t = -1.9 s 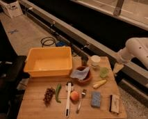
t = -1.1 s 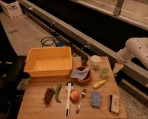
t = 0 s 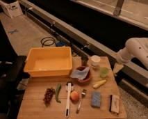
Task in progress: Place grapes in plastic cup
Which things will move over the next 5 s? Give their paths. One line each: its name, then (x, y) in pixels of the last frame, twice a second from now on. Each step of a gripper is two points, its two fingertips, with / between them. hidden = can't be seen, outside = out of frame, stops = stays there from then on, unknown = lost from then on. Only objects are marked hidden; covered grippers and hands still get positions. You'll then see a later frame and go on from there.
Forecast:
robot's right gripper: (114, 72)/(113, 57) (114, 72)/(113, 57) (107, 74)/(102, 58) (99, 78)/(92, 62) (97, 77)/(89, 61) (83, 77)/(74, 62) (76, 77)/(66, 63) (76, 77)/(65, 64) (63, 81)/(49, 71) (56, 91)/(40, 81) (55, 91)/(40, 82)

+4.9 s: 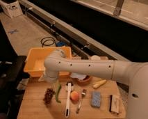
bunch of dark red grapes: (49, 96) (49, 96) (49, 96) (48, 96) (48, 96) (47, 96) (46, 92) (55, 85) (67, 82) (74, 81) (78, 78)
robot's right gripper: (55, 91)/(40, 82) (50, 93)/(34, 85) (47, 99)/(31, 91) (52, 102)/(38, 94) (48, 102)/(38, 97) (43, 100)/(41, 99) (43, 96)/(42, 95) (51, 86)/(50, 86) (72, 79)/(71, 78) (72, 79)/(71, 78) (73, 78)/(72, 77)

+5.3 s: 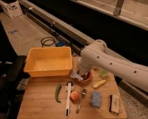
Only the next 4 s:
bunch of dark red grapes: (83, 74) (96, 67) (103, 66) (103, 66) (105, 66) (106, 66) (105, 67) (105, 69) (105, 70)
robot's right gripper: (79, 73)/(79, 72) (93, 66)/(93, 65) (101, 65)/(100, 64) (101, 65)/(100, 64) (103, 63)/(103, 63) (104, 63)/(104, 62) (103, 67)/(102, 63) (103, 73)/(102, 62) (105, 74)/(104, 63)

